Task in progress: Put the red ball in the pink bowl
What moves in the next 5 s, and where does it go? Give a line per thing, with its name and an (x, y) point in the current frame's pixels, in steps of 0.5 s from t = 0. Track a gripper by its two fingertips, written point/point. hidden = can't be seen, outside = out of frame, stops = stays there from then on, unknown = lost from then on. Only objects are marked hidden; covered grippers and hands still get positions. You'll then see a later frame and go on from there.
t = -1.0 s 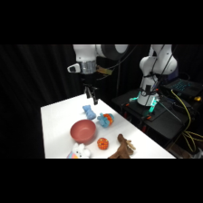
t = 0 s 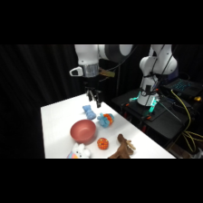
black robot gripper: (90, 101)/(99, 107) (94, 108)/(103, 115) (91, 115)/(102, 124) (90, 121)/(101, 130) (93, 125)/(103, 135) (95, 130)/(104, 140) (99, 131)/(109, 141) (104, 131)/(113, 141) (103, 134)/(111, 144) (100, 140)/(109, 149) (99, 143)/(104, 149)

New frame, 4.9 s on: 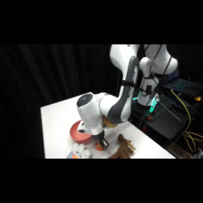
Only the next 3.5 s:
red patterned ball: (101, 146) (100, 142) (95, 134) (90, 126) (86, 126) (85, 128) (86, 131) (87, 133)
black robot gripper: (100, 144)/(104, 150) (99, 140)/(103, 144) (94, 132)/(97, 136) (88, 124)/(91, 128) (84, 125)/(88, 129) (83, 124)/(87, 129) (82, 123)/(86, 129) (81, 121)/(86, 129)

